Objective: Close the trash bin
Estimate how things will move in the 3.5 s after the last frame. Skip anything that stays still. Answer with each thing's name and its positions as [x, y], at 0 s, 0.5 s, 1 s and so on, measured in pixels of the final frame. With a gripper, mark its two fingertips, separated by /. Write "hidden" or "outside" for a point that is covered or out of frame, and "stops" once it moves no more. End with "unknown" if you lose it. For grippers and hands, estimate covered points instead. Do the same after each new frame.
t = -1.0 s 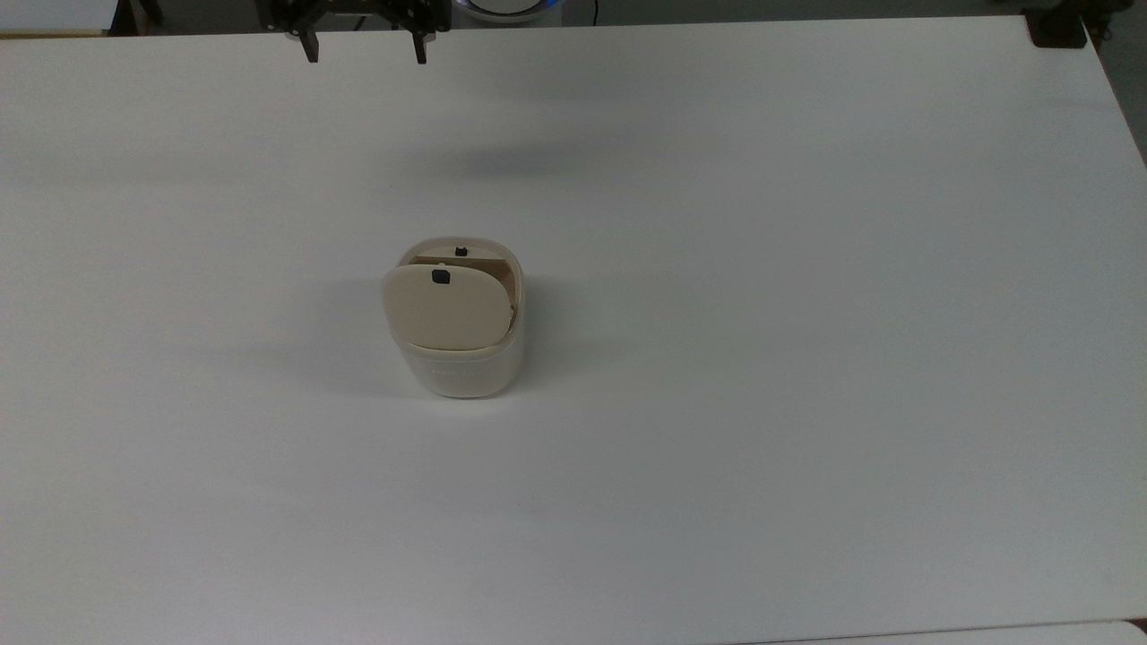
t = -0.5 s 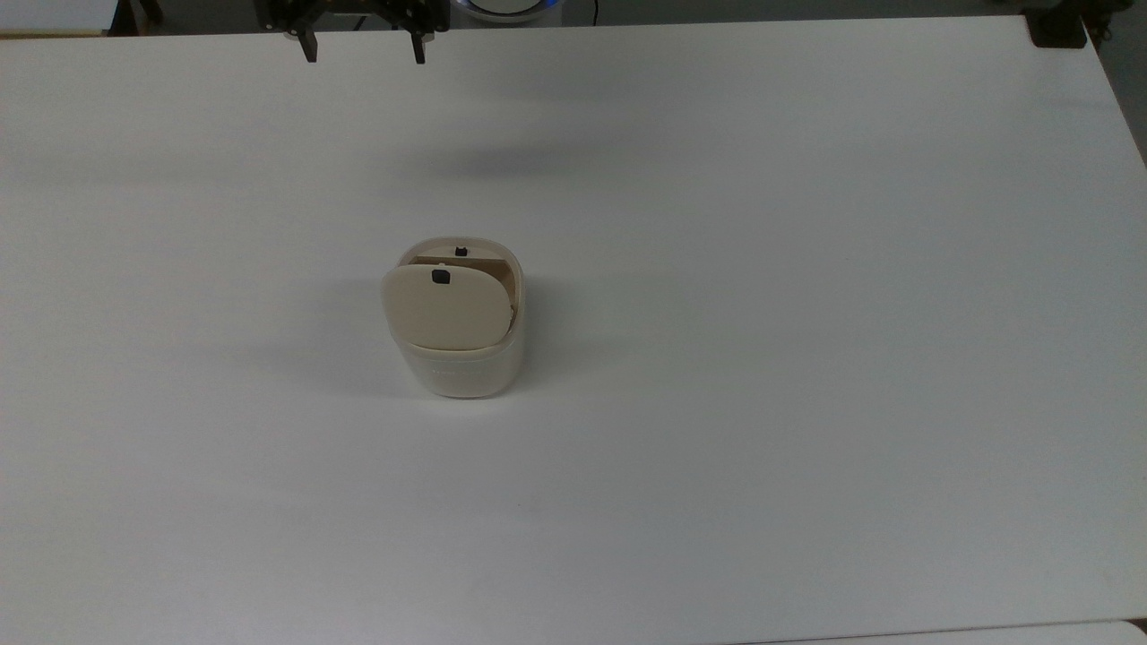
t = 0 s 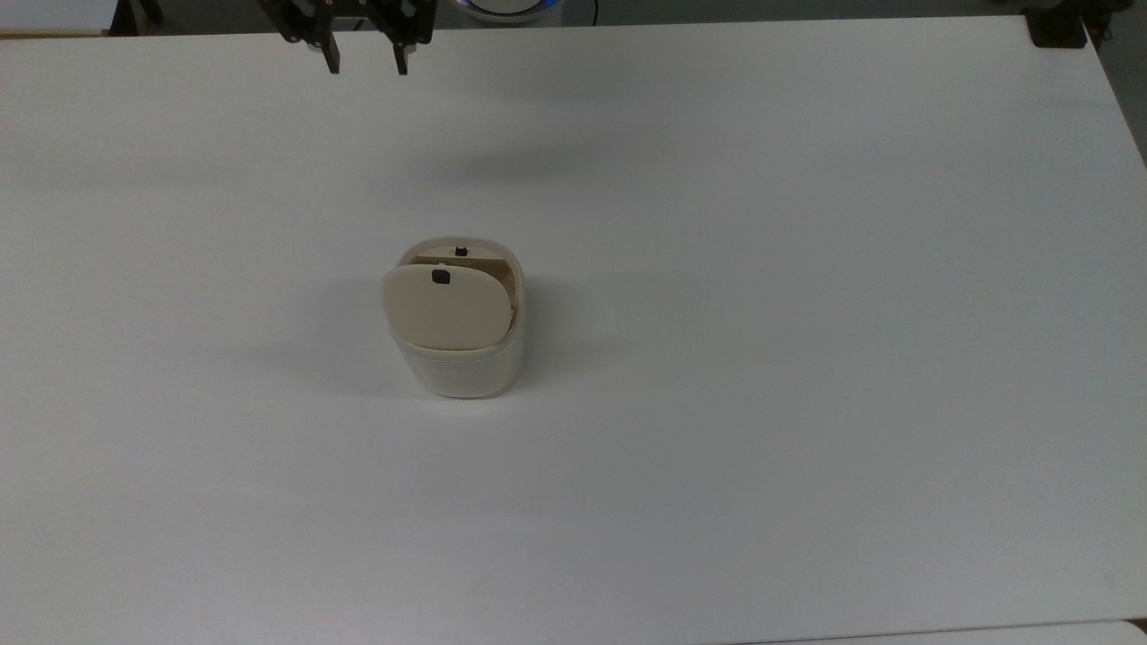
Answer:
gripper: [344, 76]/[404, 76] [386, 151]/[387, 151] [410, 270]/[411, 270] [453, 312]/[454, 312] [466, 257]/[467, 257] [467, 259]/[468, 259] [466, 269]/[467, 269] [429, 176]/[439, 176]

